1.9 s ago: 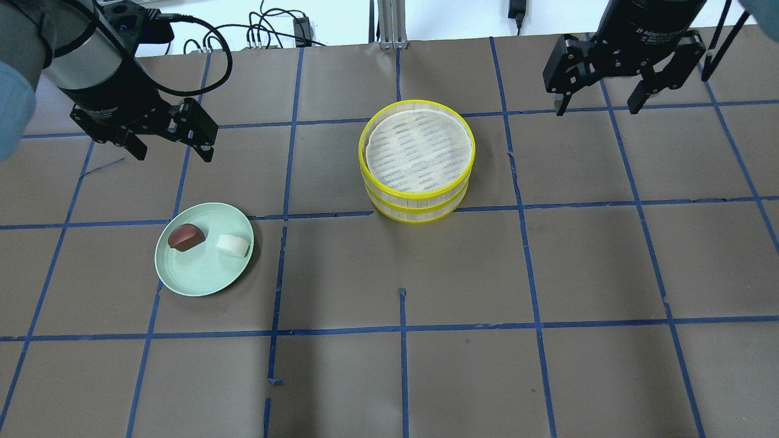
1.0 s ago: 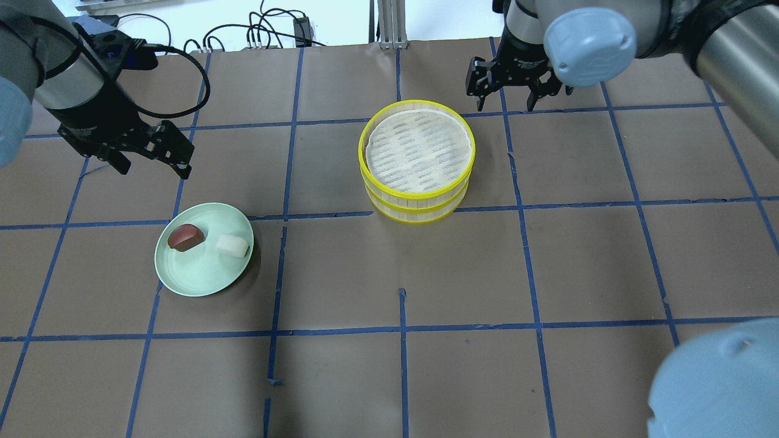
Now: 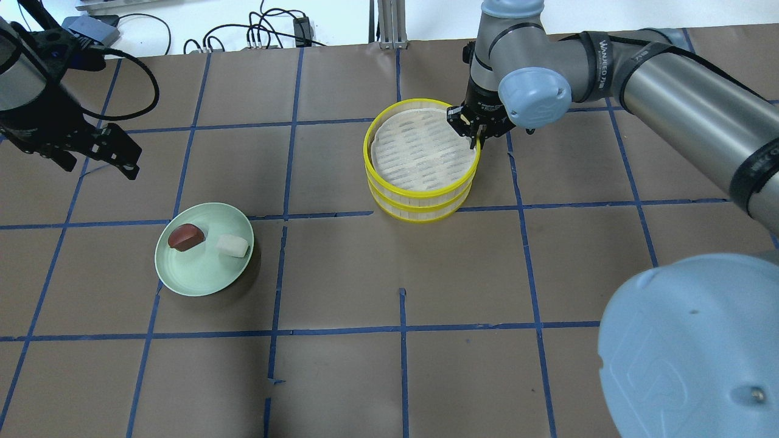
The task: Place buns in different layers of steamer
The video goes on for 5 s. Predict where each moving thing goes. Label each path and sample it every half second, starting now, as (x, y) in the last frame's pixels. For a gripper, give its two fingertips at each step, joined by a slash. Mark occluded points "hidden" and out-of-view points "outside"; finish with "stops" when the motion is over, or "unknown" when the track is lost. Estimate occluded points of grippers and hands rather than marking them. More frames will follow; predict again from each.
yellow-rimmed steamer layer: (421, 153) (432, 152) (512, 141) (571, 143) (575, 149) stops
white bun: (232, 246) (232, 246) (232, 246) (232, 246) (232, 246) (232, 246) (233, 246) (235, 246) (236, 246) (223, 218) (253, 193)
robot's left gripper: (75, 168)/(133, 175) (49, 176)/(103, 185) (71, 172)/(120, 181) (143, 186)/(189, 188) (199, 194)/(242, 194) (211, 213)/(253, 212) (215, 233)/(257, 229) (220, 238)/(250, 235) (231, 239)/(237, 238) (220, 216)/(222, 216) (232, 163)/(235, 162)
robot's right gripper: (471, 145)/(481, 145) (486, 150)/(491, 150) (570, 126)/(574, 125) (624, 124)/(628, 123) (625, 130)/(629, 129) stops

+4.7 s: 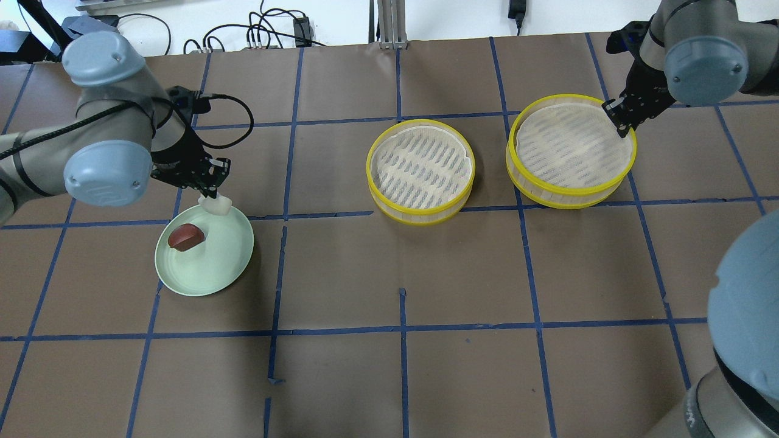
yellow-rimmed steamer layer: (572, 151) (572, 151) (572, 151) (572, 151) (568, 134) (491, 122) (438, 137) (420, 145) (421, 149) (422, 156) (422, 157)
white bun: (215, 203) (275, 186) (335, 170) (395, 153) (395, 149) (394, 148) hidden hidden hidden hidden hidden
brown bun: (185, 237) (185, 237) (185, 237) (185, 237) (185, 237) (185, 237) (185, 237) (185, 237) (185, 237) (186, 237) (194, 215)
robot's left gripper: (213, 196)/(215, 195) (266, 149)/(269, 149) (353, 141)/(356, 140) (368, 150)/(374, 148) (350, 145)/(373, 139) (249, 164)/(294, 162) (186, 216)/(230, 219) (170, 237)/(213, 241) (175, 242)/(209, 246) (178, 244)/(189, 246) (182, 223)/(184, 223)
robot's right gripper: (621, 133)/(626, 132) (622, 133)/(626, 132) (621, 133)/(626, 132) (622, 132)/(626, 131) (622, 118)/(626, 117) (550, 114)/(555, 114) (484, 141)/(488, 141) (475, 145)/(479, 145) (476, 154)/(481, 154) (477, 156)/(482, 156) (469, 153)/(491, 155)

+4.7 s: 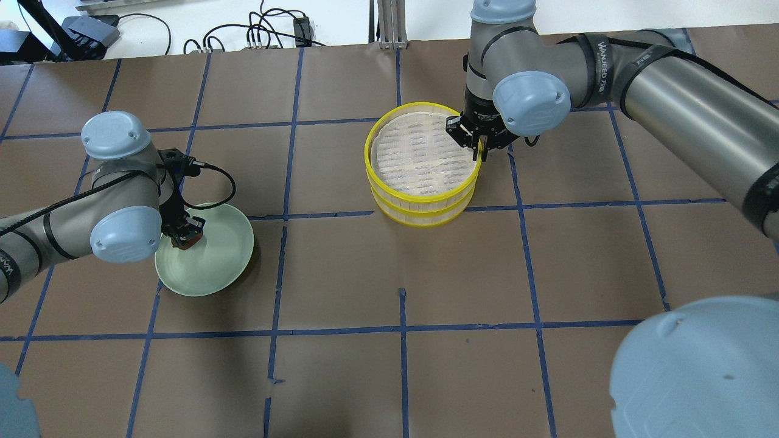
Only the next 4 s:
brown bun: (187, 237) (197, 202) (271, 155) (363, 117) (409, 126) (415, 128) stops
robot's left gripper: (180, 241)/(184, 242) (192, 208)/(194, 209) (263, 163)/(265, 162) (366, 118)/(367, 117) (395, 118)/(405, 111) (356, 105)/(402, 88) (267, 102)/(316, 96) (238, 120)/(291, 116) (212, 132)/(268, 133)
robot's right gripper: (476, 156)/(482, 157) (465, 140)/(502, 142) (525, 106)/(577, 106) (546, 105)/(611, 105) (542, 111)/(607, 111) (542, 112)/(608, 111) (557, 112)/(625, 108) (552, 108)/(619, 105) (552, 108)/(619, 105)

